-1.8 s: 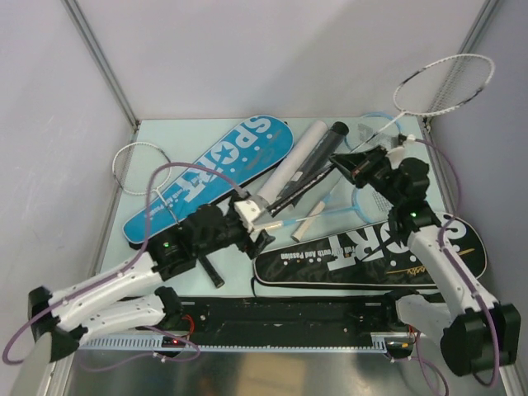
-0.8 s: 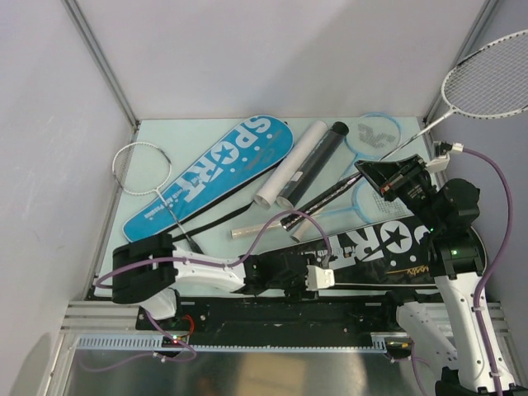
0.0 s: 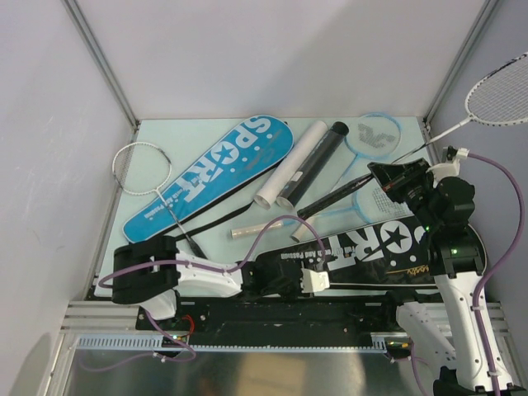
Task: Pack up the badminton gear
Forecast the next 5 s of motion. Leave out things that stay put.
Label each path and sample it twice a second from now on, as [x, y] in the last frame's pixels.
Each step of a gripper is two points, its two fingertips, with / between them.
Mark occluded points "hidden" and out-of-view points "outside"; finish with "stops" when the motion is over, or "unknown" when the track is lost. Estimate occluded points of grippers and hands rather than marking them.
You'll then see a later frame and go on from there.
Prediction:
white racket with black grip: [430, 142] [439, 147] [453, 146] [460, 137] [403, 139] [325, 231] [310, 246] [298, 233] [293, 216] [286, 209] hidden
black racket bag: [375, 256] [367, 252] [351, 238] [323, 209] [283, 167] [275, 179] [276, 182] [277, 188] [279, 190] stops
robot's left gripper: [301, 270]/[304, 286] [301, 276]/[301, 276] [292, 234]/[292, 234] [256, 172]/[256, 172] [227, 169]/[227, 169] [233, 208]/[233, 208] [239, 213]/[239, 213] [248, 217]/[248, 217] [258, 224]/[258, 224] [261, 226]/[261, 226] [263, 229]/[263, 229]
robot's right gripper: [372, 165]/[373, 165] [383, 164]/[383, 164] [407, 152]/[408, 152] [425, 137]/[425, 137] [357, 162]/[357, 162] [307, 275]/[307, 275] [292, 289]/[292, 290] [279, 261]/[279, 261] [274, 229]/[274, 230] [268, 230]/[268, 231] [272, 208]/[272, 209]

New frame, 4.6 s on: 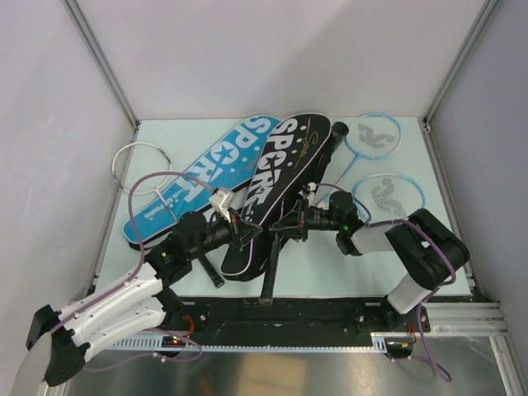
white racket with black grip: [286, 208] hidden hidden hidden hidden [273, 179] [272, 179] hidden hidden [260, 175] [259, 175]
second white racket with black grip: [169, 210] [169, 210] [169, 210] [169, 210] [169, 210] [169, 210] [169, 210] [170, 211] [179, 221] [187, 230] [204, 235]
black racket bag: [280, 192] [281, 192] [281, 191] [280, 188] [278, 184] [277, 178] [273, 177] [268, 173] [266, 175] stops
robot's left gripper: [261, 227]/[261, 227] [263, 229]/[263, 229] [261, 224]/[261, 224] [258, 214]/[258, 214] [255, 213]/[255, 213] [253, 194]/[253, 194] [249, 196]/[249, 196] [243, 199]/[243, 199] [239, 198]/[239, 198] [226, 188]/[226, 188] [223, 187]/[223, 187]
robot's right gripper: [269, 228]/[269, 229] [271, 203]/[271, 203] [263, 197]/[264, 201] [275, 196]/[291, 205] [271, 221]/[288, 219] [253, 278]/[269, 262] [213, 277]/[230, 261] [199, 278]/[215, 264] [213, 277]/[218, 272] [235, 295]/[241, 289] [272, 316]/[285, 301]

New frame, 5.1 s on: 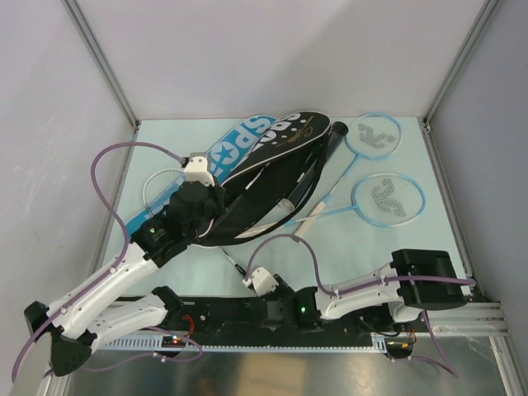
white racket with black grip: [259, 175] [258, 175] [256, 174] [250, 172] [241, 172] [233, 171] [228, 169] [222, 166] hidden hidden hidden
second white racket with black grip: [210, 236] [212, 238] [213, 246] [230, 259] [253, 263] [276, 268] [283, 256] [290, 247] [298, 238] [307, 229] [306, 217]
black racket bag: [263, 177] [262, 177] [260, 176] [254, 173] [244, 174] [234, 174] [230, 172] [224, 168] [220, 167] [218, 168] [221, 174]
robot's left gripper: [222, 187]/[222, 187] [221, 188]/[221, 188] [223, 188]/[223, 188] [215, 172]/[215, 172] [204, 168]/[204, 168] [195, 175]/[195, 175] [179, 176]/[179, 176] [176, 175]/[176, 175] [171, 174]/[171, 174] [169, 171]/[169, 171] [185, 176]/[185, 176]
robot's right gripper: [266, 311]/[280, 296] [244, 284]/[255, 273] [242, 284]/[246, 280] [284, 320]/[289, 315] [307, 337]/[314, 334] [300, 316]/[308, 315] [307, 287]/[315, 285] [332, 272]/[338, 268] [346, 258]/[352, 255] [357, 253]/[362, 249] [344, 245]/[351, 242]

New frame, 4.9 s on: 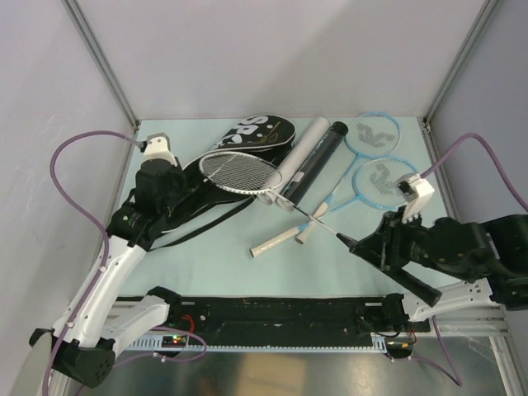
second white racket with black grip: [310, 217] [278, 218] [256, 205] [239, 191] [223, 182] [215, 180] [212, 183] [211, 188] stops
black racket bag: [219, 173] [228, 177] [224, 180] [217, 184] [209, 187] [202, 188] [199, 190] stops
robot's left gripper: [182, 174]/[182, 174] [197, 191]/[197, 191] [209, 201]/[209, 201] [214, 207]/[214, 207] [219, 214]/[219, 214] [216, 213]/[216, 213] [212, 231]/[212, 231] stops
robot's right gripper: [350, 245]/[356, 242] [298, 243]/[306, 239] [265, 227]/[273, 225] [245, 213]/[252, 212] [234, 197]/[241, 197] [221, 198]/[227, 197] [223, 210]/[230, 210] [231, 218]/[241, 218] [219, 224]/[225, 224] [221, 224]/[229, 224] [225, 226]/[233, 226]

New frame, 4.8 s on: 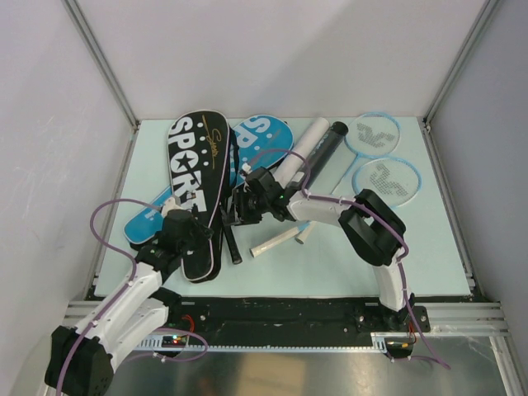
black racket bag: [199, 191] [199, 191] [200, 191] [200, 191] [201, 191] [201, 191] [201, 191] [201, 191] [201, 191] [201, 191] [209, 198]
robot's left gripper: [210, 230]/[210, 230] [212, 228]/[212, 228] [212, 226]/[212, 226] [212, 227]/[212, 227] [213, 227]/[213, 227] [212, 228]/[212, 228] [208, 221]/[208, 221] [207, 220]/[207, 220] [207, 220]/[207, 220] [202, 225]/[202, 225] [192, 220]/[207, 207]
robot's right gripper: [226, 224]/[235, 224] [218, 227]/[220, 228] [208, 222]/[210, 223] [219, 218]/[222, 219] [209, 230]/[212, 230] [213, 226]/[218, 227] [237, 186]/[245, 189] [223, 181]/[232, 184] [222, 190]/[228, 191] [239, 177]/[239, 177] [230, 173]/[230, 173]

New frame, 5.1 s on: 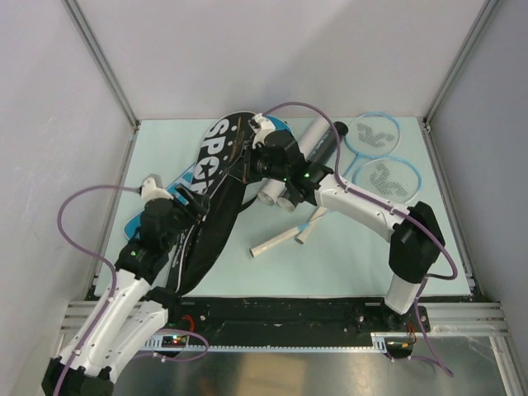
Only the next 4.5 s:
white racket with black grip: hidden hidden hidden [242, 203] [239, 207] [228, 212] [225, 215] [220, 218] stops
second white racket with black grip: hidden [225, 196] [233, 200] [242, 203] [239, 207] [229, 212] [229, 215] [224, 218] stops
black racket bag: [211, 200] [225, 196] [239, 200] [251, 206] [247, 210] [230, 217] [229, 221] [220, 222] stops
robot's left gripper: [189, 208]/[206, 196] [205, 182]/[225, 182] [179, 149]/[199, 137] [188, 127]/[208, 118] [193, 128]/[211, 115] [203, 108]/[219, 95] [218, 118]/[226, 113] [217, 116]/[217, 116] stops
robot's right gripper: [229, 171]/[229, 171] [230, 154]/[230, 154] [234, 157]/[234, 157] [239, 153]/[239, 153] [233, 166]/[233, 166] [216, 182]/[216, 182] [206, 185]/[206, 185] [222, 183]/[229, 177] [230, 135]/[237, 133] [219, 135]/[225, 135]

